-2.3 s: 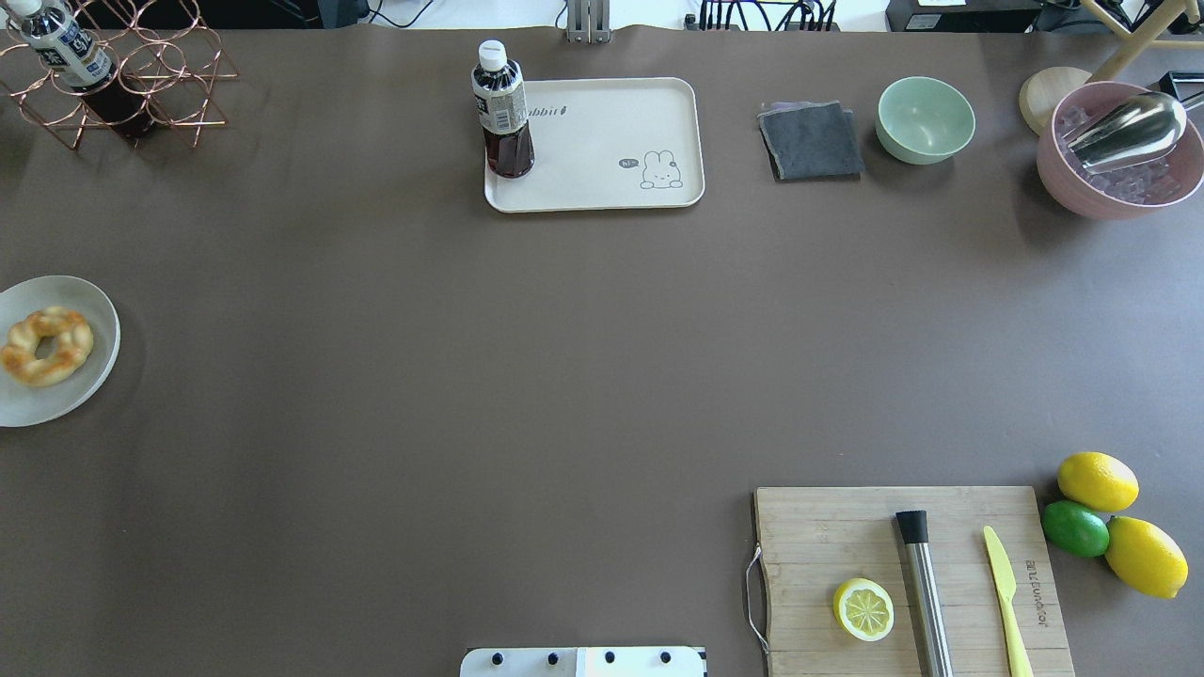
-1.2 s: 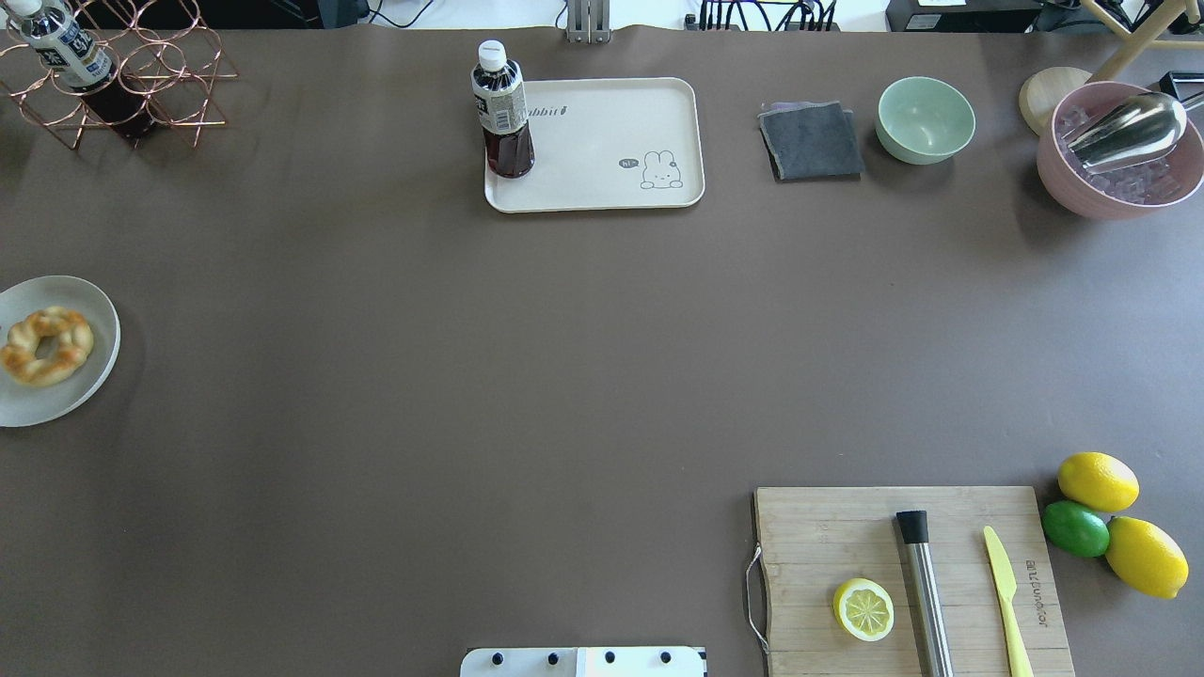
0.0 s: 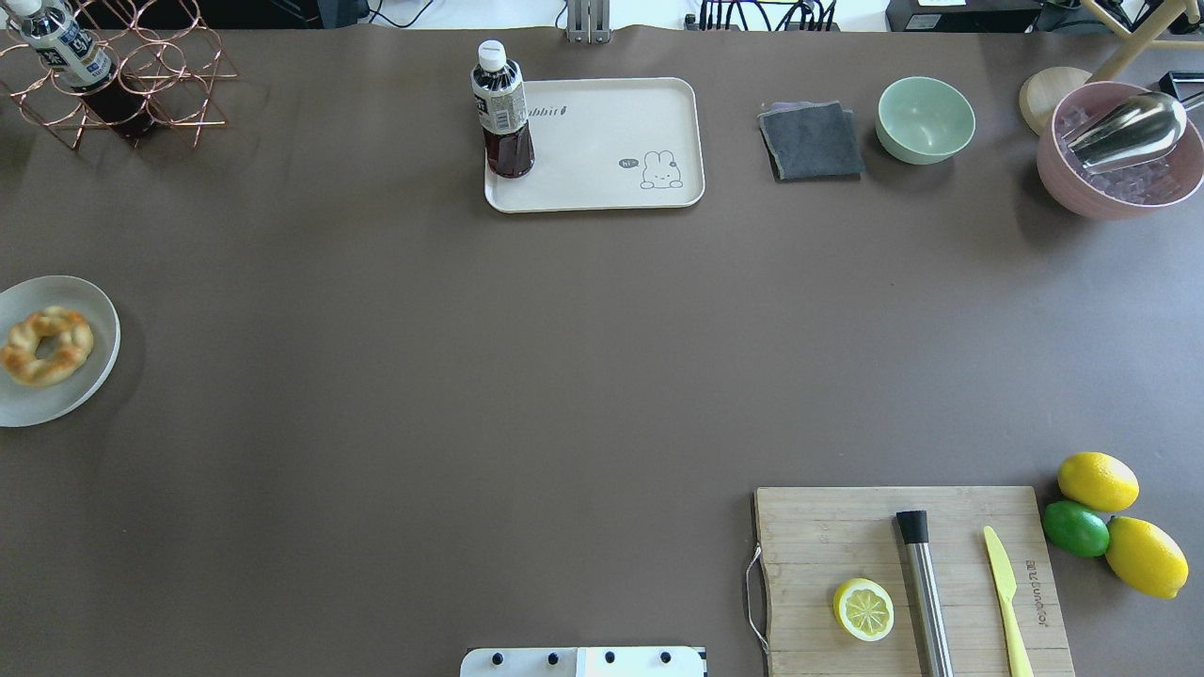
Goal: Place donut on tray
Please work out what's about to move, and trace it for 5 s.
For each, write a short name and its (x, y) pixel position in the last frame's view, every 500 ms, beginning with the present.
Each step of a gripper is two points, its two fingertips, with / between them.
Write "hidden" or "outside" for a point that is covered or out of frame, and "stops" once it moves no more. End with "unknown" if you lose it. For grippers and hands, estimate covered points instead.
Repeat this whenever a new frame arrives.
golden twisted donut: (47, 346) (105, 321) (125, 305) (254, 227) (406, 207) (490, 225) (571, 241) (597, 251) (623, 261) (634, 263) (636, 261)
round white plate: (36, 352) (96, 324) (116, 309) (249, 231) (404, 212) (495, 232) (582, 248) (607, 258) (633, 267) (643, 270) (646, 268)
robot's left gripper: outside (17, 323)/(19, 323) (91, 263)/(92, 262) (250, 241)/(252, 240) (341, 246)/(343, 245) (449, 273)/(451, 272) (507, 288)/(509, 287) (549, 307)/(551, 306) (556, 313)/(558, 312) stops
robot's right gripper: outside outside outside outside outside (1082, 229)/(1155, 233) (899, 250)/(970, 268) (755, 275)/(825, 303) (712, 286)/(778, 316) (724, 298)/(753, 311) (714, 295)/(748, 311)

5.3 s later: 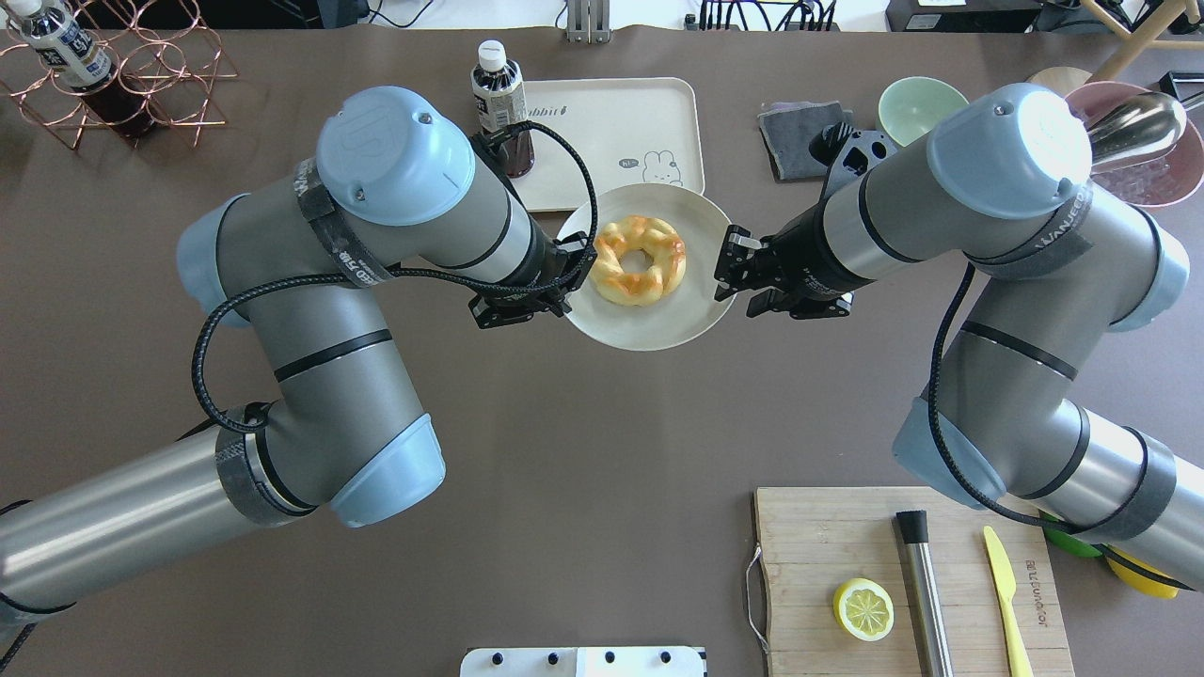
golden twisted donut: (638, 259) (636, 259) (628, 248) (622, 239) (612, 178) (611, 143) (605, 130) (598, 120) stops
round white plate: (647, 267) (648, 267) (640, 255) (632, 244) (620, 184) (617, 147) (610, 135) stops
robot's left gripper: (562, 311)/(564, 310) (563, 311)/(566, 309) (524, 322)/(559, 300) (442, 327)/(517, 286) (435, 327)/(510, 287) (433, 327)/(509, 286) (397, 323)/(475, 285) (309, 298)/(391, 274) (197, 276)/(282, 268) (64, 255)/(150, 263) outside
robot's right gripper: (719, 298)/(740, 308) (725, 304)/(728, 305) (721, 302)/(724, 304) (699, 262)/(702, 264) (675, 195)/(677, 197) (666, 170)/(667, 172) (651, 161)/(652, 163) (636, 175)/(637, 177) (635, 149)/(657, 179) (729, 131)/(778, 175) (931, 141)/(992, 169)

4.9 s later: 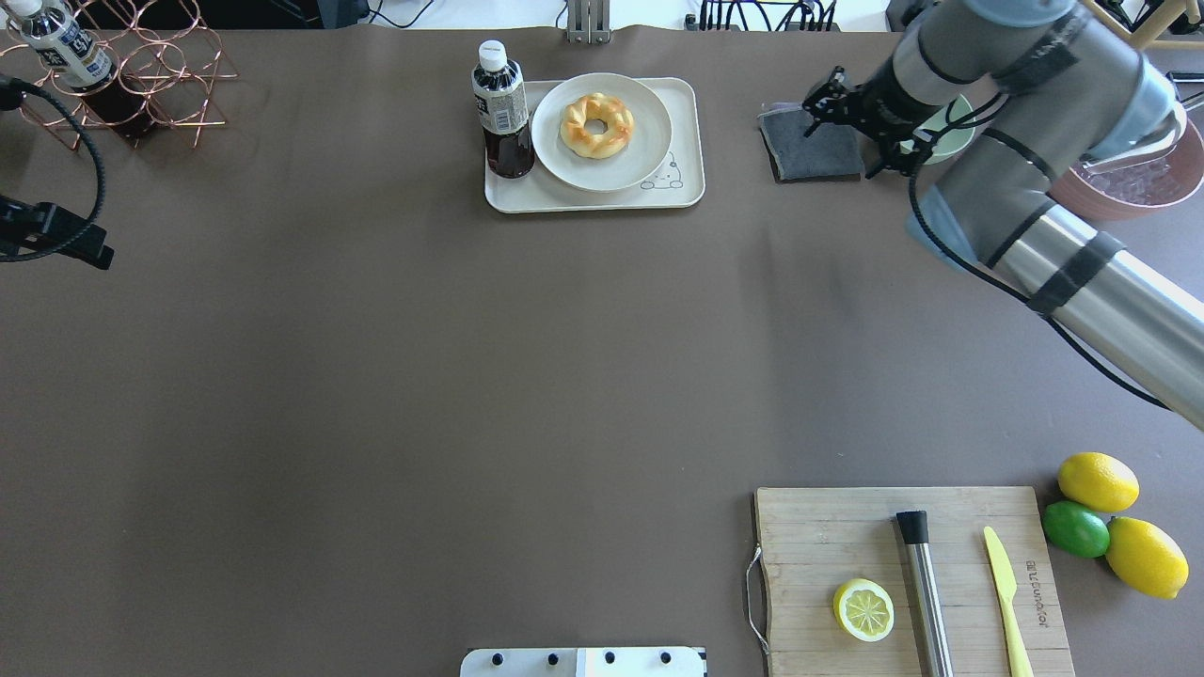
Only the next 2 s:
robot's left gripper: outside/(34, 260) outside outside outside outside
robot's right gripper: (864, 138)/(922, 171) (1089, 176)/(1152, 190) outside outside outside

